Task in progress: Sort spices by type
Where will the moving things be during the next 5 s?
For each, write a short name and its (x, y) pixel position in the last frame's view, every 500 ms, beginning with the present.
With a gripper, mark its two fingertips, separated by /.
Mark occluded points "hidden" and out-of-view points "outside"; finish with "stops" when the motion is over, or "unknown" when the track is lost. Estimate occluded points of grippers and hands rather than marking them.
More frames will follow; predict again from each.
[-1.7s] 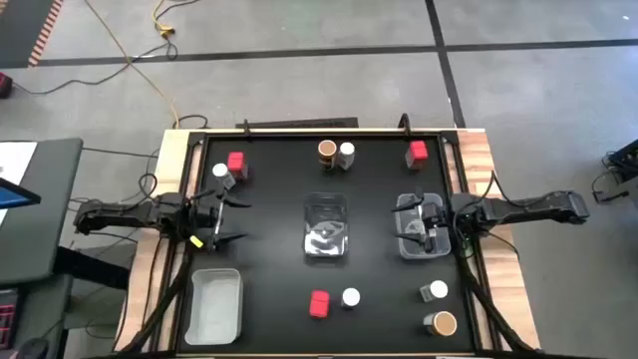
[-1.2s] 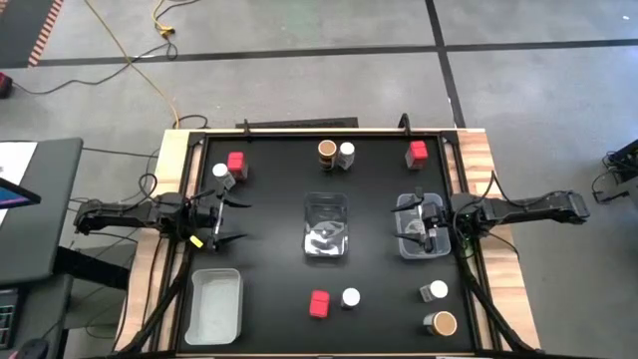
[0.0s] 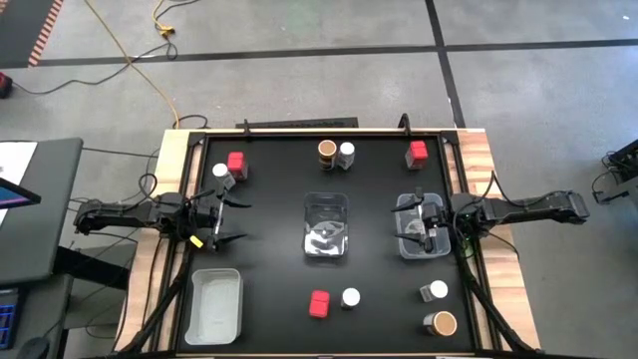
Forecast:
robot's left gripper: (253, 211)/(248, 237) (253, 211)/(248, 237) (253, 211)/(248, 236) (253, 210)/(248, 235) (251, 203)/(249, 228) (249, 197)/(249, 221) (248, 195)/(249, 219) (240, 180)/(247, 200) (239, 173)/(249, 192) (233, 148)/(251, 165) (231, 150)/(252, 157)

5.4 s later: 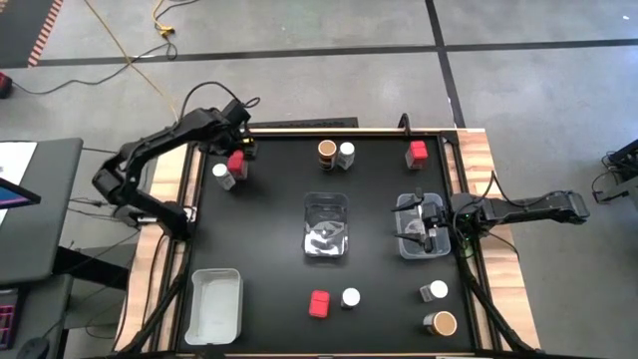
red-capped spice jar: (237, 166) (237, 166) (237, 166) (237, 166) (238, 166) (238, 167) (249, 158) (259, 158) (287, 160) (312, 172) (324, 198)
robot's left gripper: (227, 154)/(249, 157) (226, 158)/(248, 161) (228, 162)/(247, 165) (229, 164)/(244, 166) (230, 164)/(243, 166) (232, 164)/(245, 166) (243, 147)/(255, 152) (254, 154)/(262, 164) (277, 166)/(281, 178) (307, 158)/(309, 173) (321, 197)/(319, 212)

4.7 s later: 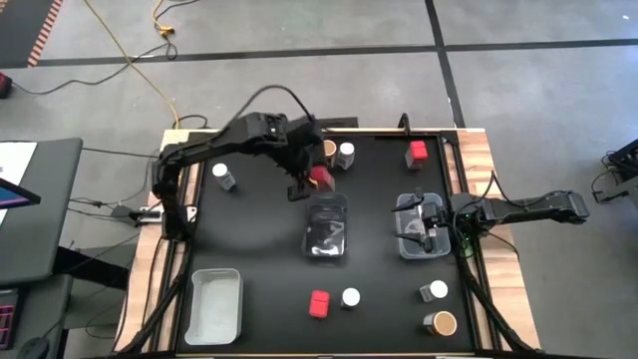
red-capped spice jar: (322, 179) (326, 210) stops
robot's left gripper: (313, 173)/(313, 189) (323, 203)/(320, 217) (322, 203)/(320, 216) (322, 202)/(321, 216) (323, 200)/(322, 215) (323, 200)/(322, 215) (323, 200)/(322, 215) (323, 199)/(322, 216) (323, 198)/(322, 216) (325, 197)/(324, 215) (329, 195)/(328, 214)

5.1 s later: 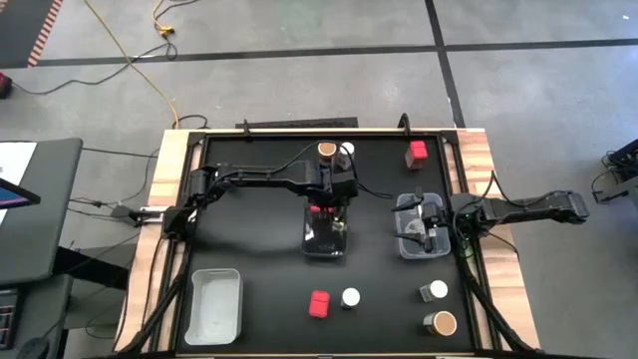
robot's left gripper: (329, 195)/(328, 214) (331, 195)/(330, 213) (331, 194)/(330, 212) (326, 195)/(326, 214) (321, 219)/(319, 236) (330, 226)/(329, 233) (329, 226)/(328, 230) (329, 222)/(329, 226) (330, 216)/(329, 220) stops

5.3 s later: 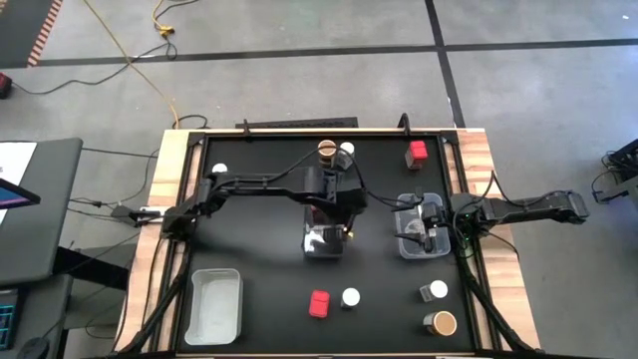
robot's left gripper: (343, 212)/(343, 216) (329, 218)/(329, 223) (336, 225)/(336, 234) (342, 220)/(341, 237) (332, 221)/(328, 237) (293, 199)/(292, 216) (252, 192)/(253, 208) (242, 190)/(244, 203) (241, 192)/(243, 207) stops
robot's right gripper: (395, 236)/(391, 212) (395, 236)/(391, 212) (395, 236)/(391, 212) (395, 236)/(391, 212) (395, 236)/(391, 212) (395, 236)/(391, 212) (395, 236)/(391, 212) (395, 235)/(391, 210) (394, 234)/(391, 211) (394, 232)/(391, 209) (392, 202)/(397, 181)

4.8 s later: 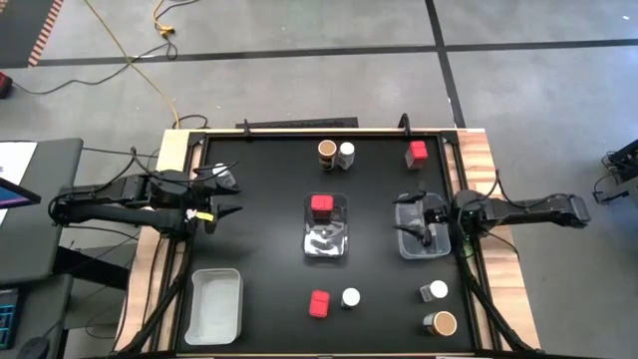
white-capped spice jar: (346, 156) (346, 156) (346, 156) (346, 156) (346, 156) (348, 157) (354, 160) (367, 169) (393, 185) (418, 204) (415, 210)
robot's right gripper: (393, 223)/(392, 200) (379, 183)/(388, 165) (350, 160)/(365, 148) (341, 159)/(355, 144) (342, 158)/(354, 143) (340, 160)/(350, 149) (345, 161)/(352, 152) (357, 165)/(363, 155) (393, 187)/(398, 174) (431, 213)/(433, 199) (415, 218)/(415, 205)

